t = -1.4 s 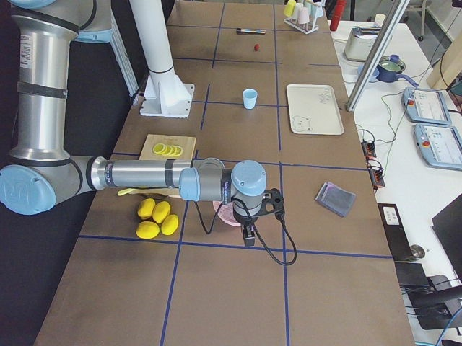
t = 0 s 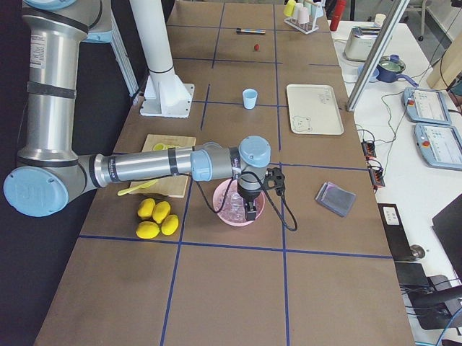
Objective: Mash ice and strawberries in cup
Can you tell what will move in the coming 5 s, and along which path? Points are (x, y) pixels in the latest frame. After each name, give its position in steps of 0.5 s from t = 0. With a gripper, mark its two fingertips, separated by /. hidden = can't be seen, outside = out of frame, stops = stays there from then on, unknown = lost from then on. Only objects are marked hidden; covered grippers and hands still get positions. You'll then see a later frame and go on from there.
clear ice cube: hidden hidden hidden hidden hidden hidden (251, 189) (251, 145) (251, 101) hidden hidden
robot's right gripper: (244, 193)/(248, 215) (247, 185)/(251, 206) (248, 187)/(250, 207) (247, 190)/(248, 209) (245, 195)/(245, 210) (245, 201)/(245, 206) (256, 179)/(257, 184) (268, 130)/(267, 135) (256, 86)/(255, 90) (251, 81)/(249, 85) (251, 86)/(249, 89)

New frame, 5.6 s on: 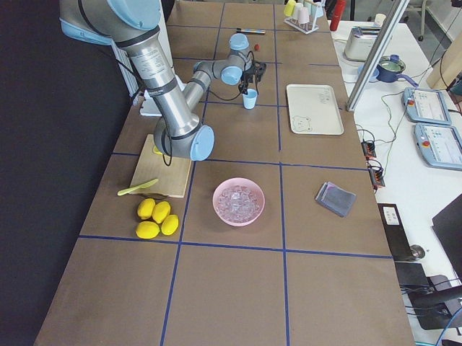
clear ice cube: (237, 196) (237, 196) (237, 196) (237, 196) (237, 196) (237, 196) (237, 196) (238, 196) (241, 189) (247, 160) (251, 129)
robot's right gripper: (254, 85)/(248, 98) (261, 120)/(256, 137) (247, 162)/(247, 181) (240, 178)/(243, 197) (238, 182)/(243, 199) (235, 186)/(241, 201) (234, 189)/(239, 202) (234, 192)/(238, 201) (236, 189)/(238, 193) (246, 149)/(247, 153) (251, 103)/(251, 107)

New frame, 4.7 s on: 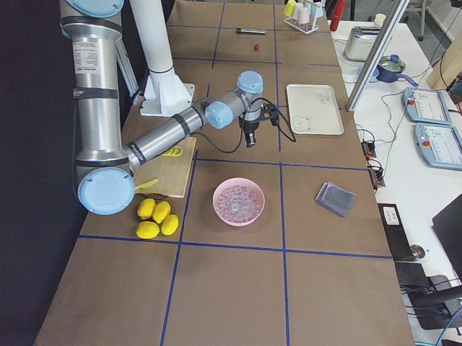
clear ice cube: (250, 146) (252, 114) (253, 91) hidden hidden hidden hidden hidden hidden hidden hidden
robot's right gripper: (251, 125)/(251, 129) (253, 92)/(253, 96) (254, 88)/(253, 91) (251, 88)/(250, 94) (256, 84)/(251, 99) (257, 121)/(254, 139) (244, 166)/(243, 186) (243, 194)/(241, 214) (241, 197)/(237, 216) (237, 199)/(233, 216) (234, 203)/(232, 213)

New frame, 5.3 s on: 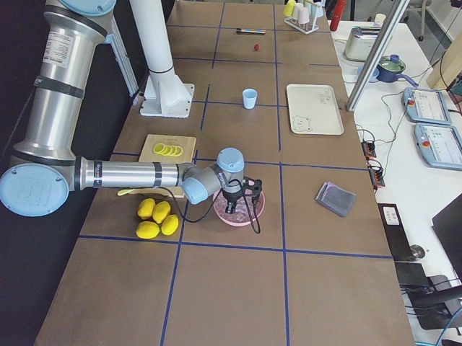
clear ice cube: (230, 212) (237, 193) (244, 175) (252, 142) (253, 106) (246, 87) hidden hidden hidden hidden hidden
robot's left gripper: outside/(250, 0) outside/(250, 0) outside/(250, 1) outside/(250, 1) outside/(250, 1) outside/(250, 1) outside/(250, 1) outside/(250, 1) outside/(250, 1) outside/(250, 4) (253, 16)/(251, 22)
robot's right gripper: (234, 204)/(233, 211) (237, 200)/(235, 207) (244, 180)/(242, 187) (260, 138)/(258, 145) (260, 93)/(257, 99) (252, 85)/(250, 90) (250, 86)/(247, 90) (252, 88)/(249, 92) (252, 90)/(249, 95) (256, 83)/(248, 96) (255, 105)/(250, 120)

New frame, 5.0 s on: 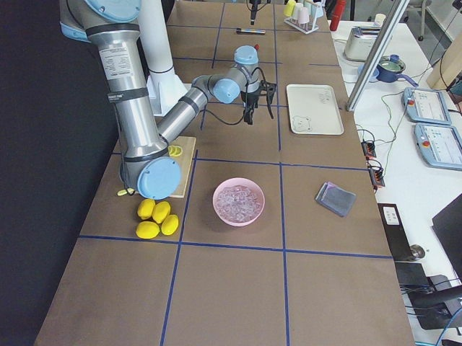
robot's left gripper: (253, 17)/(251, 23) (254, 34)/(252, 41) (255, 41)/(253, 48) (256, 43)/(254, 49) (257, 43)/(255, 49) (257, 44)/(255, 49) (260, 46)/(260, 49) (260, 50)/(259, 51) (251, 71)/(252, 72) (253, 84)/(253, 86) (253, 86)/(253, 88)
robot's right gripper: (256, 107)/(250, 122) (256, 133)/(255, 149) (255, 142)/(254, 158) (255, 142)/(254, 158) (255, 141)/(254, 158) (255, 141)/(255, 158) (255, 142)/(255, 158) (257, 148)/(257, 164) (258, 154)/(260, 171) stops

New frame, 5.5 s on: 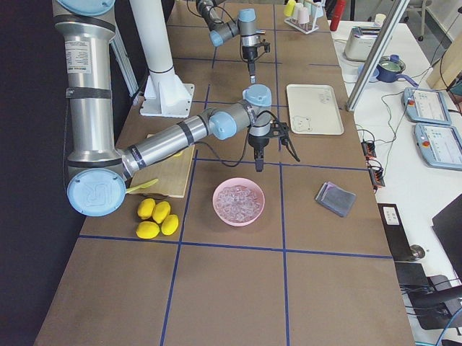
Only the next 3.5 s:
robot's left gripper: (252, 79)/(253, 84) (255, 55)/(255, 61) (261, 30)/(258, 36) (263, 15)/(261, 22) (259, 18)/(260, 25) (257, 26)/(256, 33) (256, 29)/(255, 35) (258, 34)/(258, 36)
robot's right gripper: (258, 153)/(259, 171) (259, 154)/(260, 172) (259, 156)/(260, 174) (259, 160)/(260, 179) stops

